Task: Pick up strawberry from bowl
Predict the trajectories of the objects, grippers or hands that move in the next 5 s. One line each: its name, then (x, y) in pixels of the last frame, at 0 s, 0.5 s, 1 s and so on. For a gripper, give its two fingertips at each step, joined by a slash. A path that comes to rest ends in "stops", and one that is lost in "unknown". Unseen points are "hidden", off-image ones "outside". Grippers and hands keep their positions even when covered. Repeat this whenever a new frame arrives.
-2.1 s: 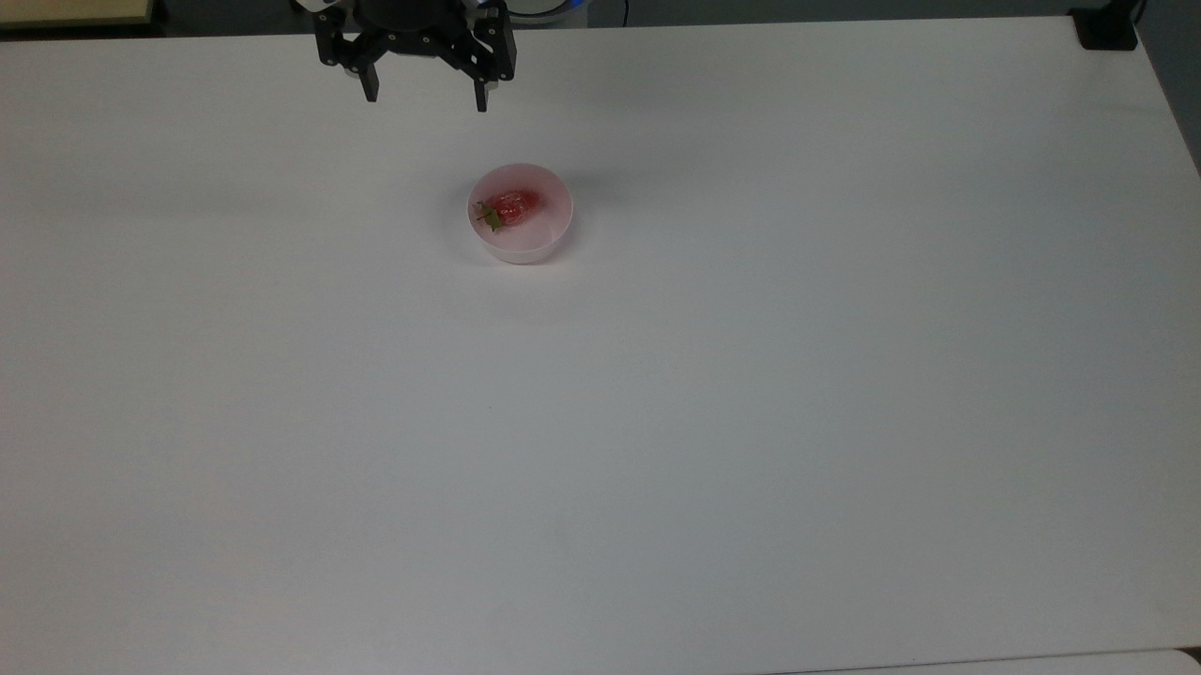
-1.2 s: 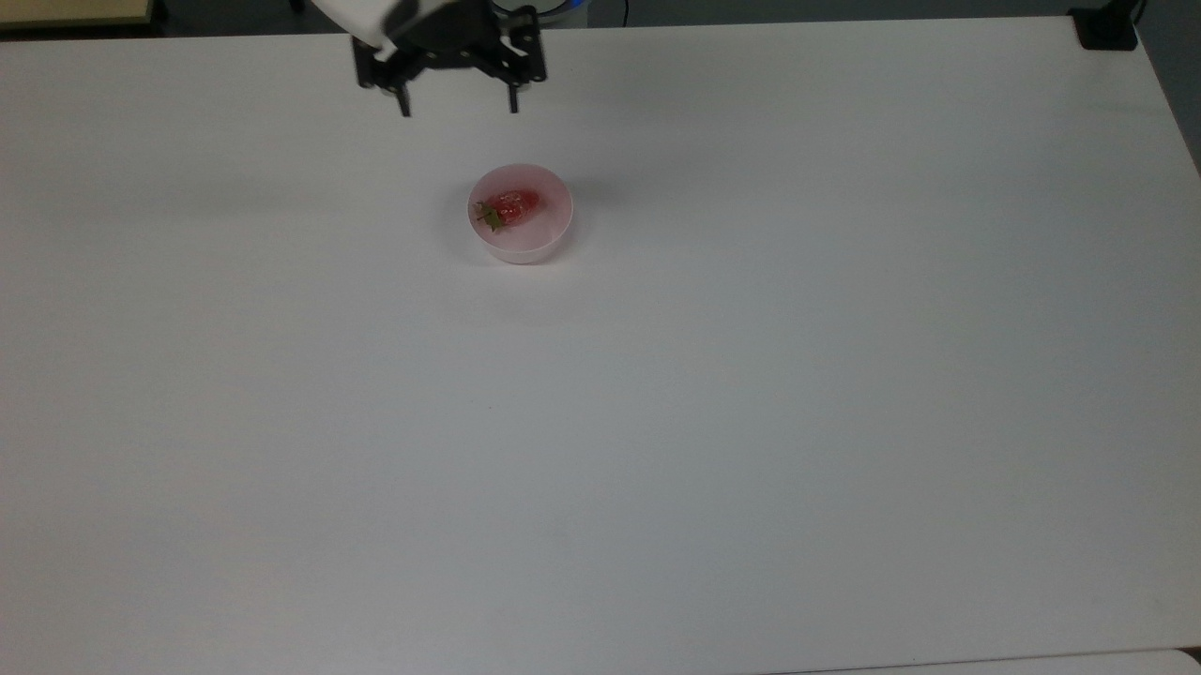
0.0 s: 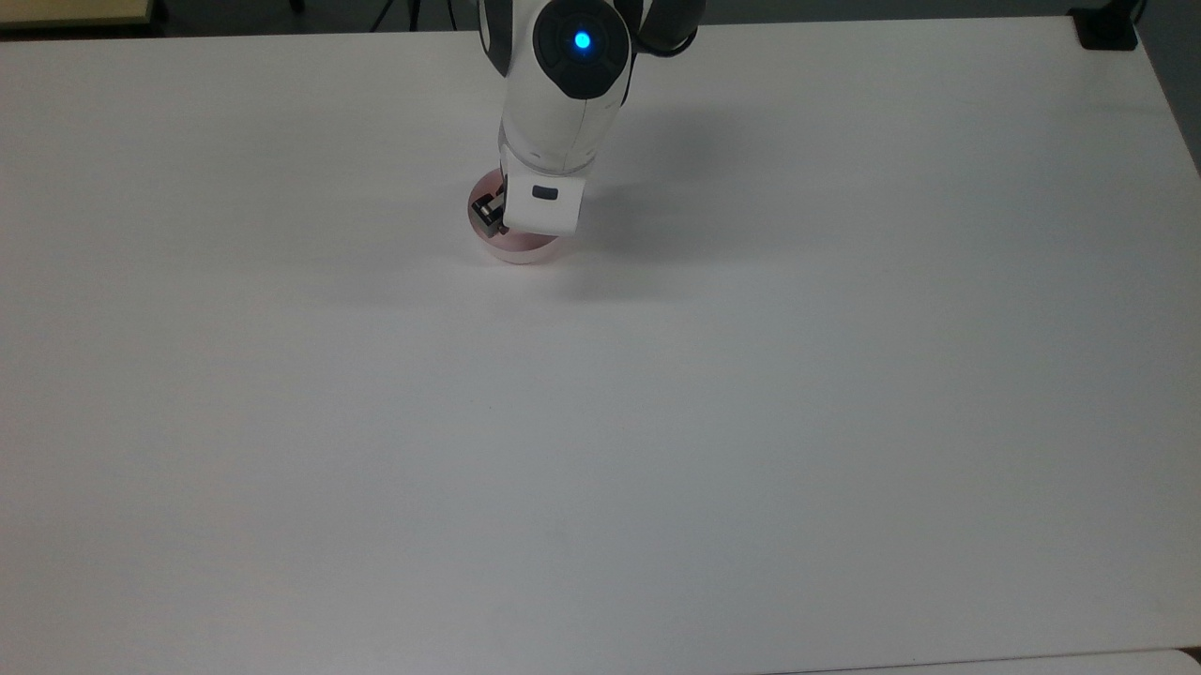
red strawberry: (509, 208) (509, 206) (505, 203) (503, 201) (501, 211) hidden hidden hidden (482, 202) (481, 197) (478, 193)
translucent pink bowl: (520, 214) (520, 214) (514, 212) (512, 206) (512, 206) (512, 206) (510, 207) (507, 208) (491, 212) (486, 200) (486, 197)
gripper: (498, 226)/(543, 194) (494, 237)/(533, 208) (497, 235)/(520, 216) (502, 231)/(517, 220) (511, 218)/(521, 210) (490, 226)/(537, 189) (485, 226)/(520, 193) (472, 229)/(504, 194) (468, 222)/(489, 201) (483, 213)/(492, 204) (485, 211)/(490, 206)

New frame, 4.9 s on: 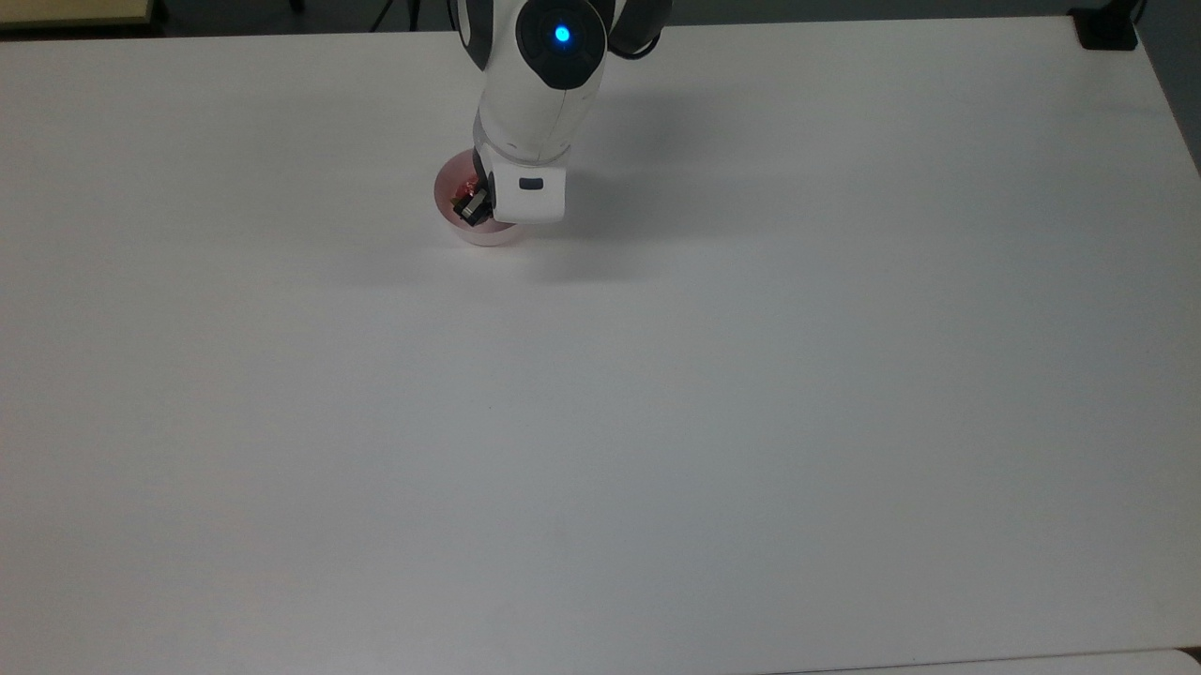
red strawberry: (478, 193) (478, 191) (475, 190) (473, 193) hidden hidden hidden (465, 191) (416, 166) (250, 149) (195, 169)
gripper: (483, 213)/(492, 204) (487, 209)/(488, 208) (474, 214)/(504, 191) (468, 211)/(489, 191) (446, 207)/(461, 190) (455, 198)/(455, 198) (455, 196)/(456, 195) (459, 174)/(459, 173) (428, 144)/(428, 144) (224, 109)/(224, 109) (185, 150)/(185, 149)

